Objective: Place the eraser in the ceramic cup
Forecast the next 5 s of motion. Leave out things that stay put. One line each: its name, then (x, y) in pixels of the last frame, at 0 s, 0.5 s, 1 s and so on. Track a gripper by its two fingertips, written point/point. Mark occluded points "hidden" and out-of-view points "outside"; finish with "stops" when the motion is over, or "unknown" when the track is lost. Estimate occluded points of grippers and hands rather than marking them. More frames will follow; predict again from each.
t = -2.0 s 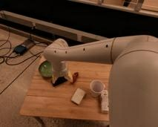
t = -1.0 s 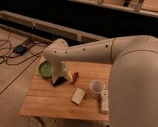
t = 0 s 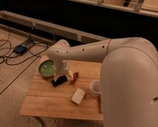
robot's right gripper: (56, 82)/(72, 80) (58, 76)/(72, 75) (56, 76)/(70, 73) (56, 78)/(70, 76) (57, 78)/(69, 76) (57, 79)/(68, 77) stops

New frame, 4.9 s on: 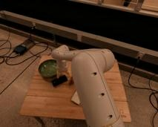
robot's right gripper: (59, 79)/(69, 78) (59, 79)/(70, 78) (59, 79)/(70, 77) (59, 79)/(70, 78) (59, 79)/(70, 77) (59, 79)/(70, 77) (59, 79)/(70, 77) (57, 79)/(72, 77) (56, 76)/(70, 74) (55, 76)/(70, 75) (54, 76)/(70, 78)

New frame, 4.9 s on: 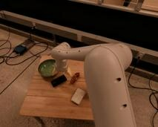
robot's right gripper: (54, 76)/(70, 77) (52, 76)/(67, 80) (54, 76)/(67, 83) (57, 78)/(70, 85) (58, 78)/(70, 86) (54, 78)/(67, 85) (54, 77)/(67, 84) (53, 77)/(64, 83) (53, 77)/(62, 82) (51, 77)/(60, 82) (48, 75)/(61, 82)

